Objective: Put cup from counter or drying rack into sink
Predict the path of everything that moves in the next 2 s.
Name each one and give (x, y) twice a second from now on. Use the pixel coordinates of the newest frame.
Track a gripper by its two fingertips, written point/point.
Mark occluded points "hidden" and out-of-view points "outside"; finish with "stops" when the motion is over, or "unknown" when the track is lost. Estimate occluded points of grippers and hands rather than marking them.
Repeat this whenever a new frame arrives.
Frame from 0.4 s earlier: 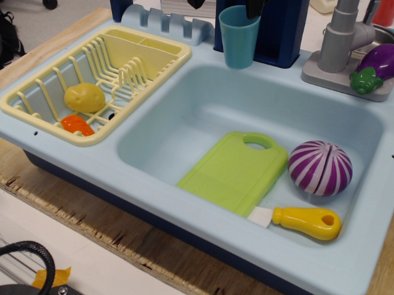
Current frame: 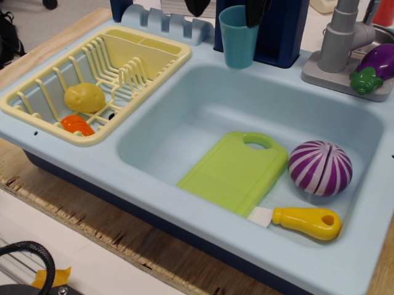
teal plastic cup: (239, 36) (239, 36) (250, 39) (244, 41) (241, 44)
black robot gripper: (197, 16)/(252, 26) (209, 21)/(263, 31) (221, 36)/(271, 47) (221, 52)/(265, 61) (219, 55)/(262, 65)

